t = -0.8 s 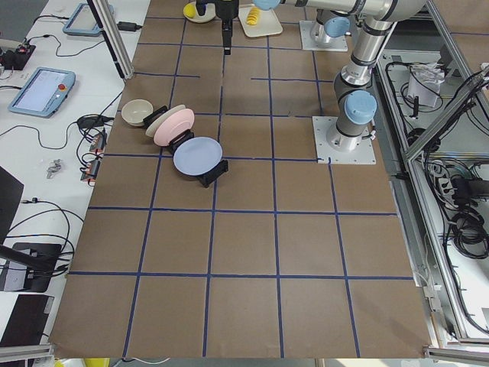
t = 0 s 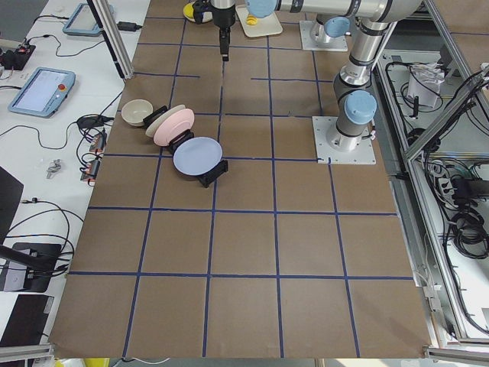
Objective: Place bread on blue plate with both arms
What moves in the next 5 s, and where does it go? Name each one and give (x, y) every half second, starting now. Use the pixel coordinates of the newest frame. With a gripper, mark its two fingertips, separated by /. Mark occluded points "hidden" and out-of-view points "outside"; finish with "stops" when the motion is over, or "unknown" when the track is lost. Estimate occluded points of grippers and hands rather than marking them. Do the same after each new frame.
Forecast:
robot's left gripper: (225, 62)/(226, 46) (204, 97)/(207, 79) (190, 146)/(194, 125) (182, 175)/(186, 153) (190, 180)/(192, 160) (194, 171)/(194, 165) (193, 169)/(193, 166) (192, 168)/(193, 166) (195, 162)/(195, 160) (207, 141)/(207, 139) (218, 104)/(218, 101)
robot's right gripper: outside outside outside outside outside outside (247, 10)/(238, 4) (255, 17)/(246, 12) (260, 19)/(252, 14) (257, 15)/(256, 14) (255, 1)/(254, 1)

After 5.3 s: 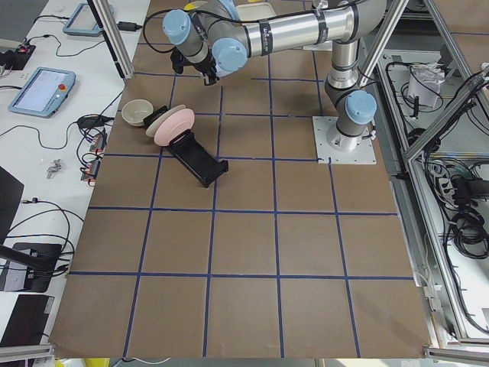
blue plate: (222, 61) hidden hidden (218, 72) stops
yellow ridged bread: hidden hidden hidden (251, 8) hidden hidden hidden hidden (210, 67) stops
robot's left gripper: (217, 80)/(217, 78) (212, 76)/(211, 74) (211, 77)/(211, 75) (215, 81)/(215, 79) (215, 83)/(214, 72) (214, 84)/(212, 67) (221, 71)/(221, 55) (224, 62)/(224, 46) (225, 62)/(224, 46) (227, 64)/(226, 47) (228, 63)/(228, 47)
robot's right gripper: outside outside outside (247, 12)/(246, 11) (232, 32)/(231, 32) (215, 50)/(214, 49) (207, 61)/(206, 58) (207, 57)/(203, 48) (214, 19)/(209, 10) outside outside

